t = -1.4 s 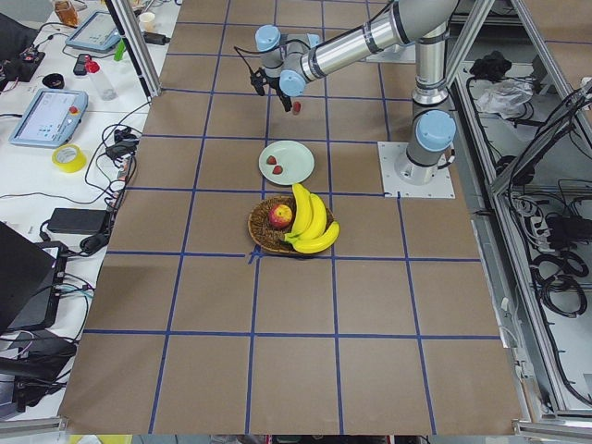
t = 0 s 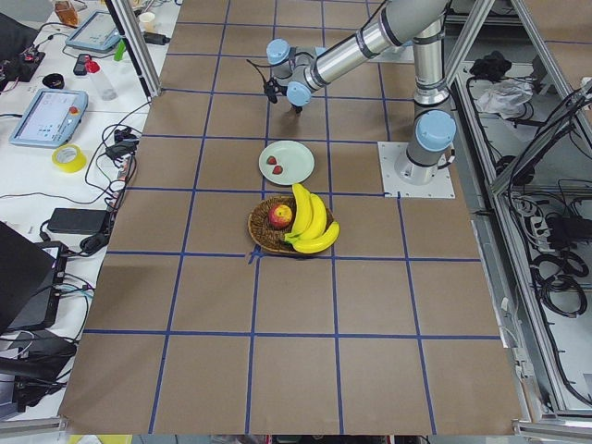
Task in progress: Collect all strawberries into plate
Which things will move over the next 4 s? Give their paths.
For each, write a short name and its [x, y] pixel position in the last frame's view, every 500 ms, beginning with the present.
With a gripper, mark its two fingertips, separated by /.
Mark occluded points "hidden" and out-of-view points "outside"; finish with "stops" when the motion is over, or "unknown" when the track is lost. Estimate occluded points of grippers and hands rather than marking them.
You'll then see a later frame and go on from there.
red strawberry: [297, 108] [285, 103] [281, 123] [278, 145] [281, 162] stops
robot's left gripper: [298, 113]/[295, 106] [286, 109]/[282, 102] [271, 129]/[268, 122] [281, 150]/[279, 142] [278, 146]/[273, 130] [268, 108]/[264, 89] [281, 86]/[278, 67] [287, 81]/[284, 62] [288, 82]/[286, 63]

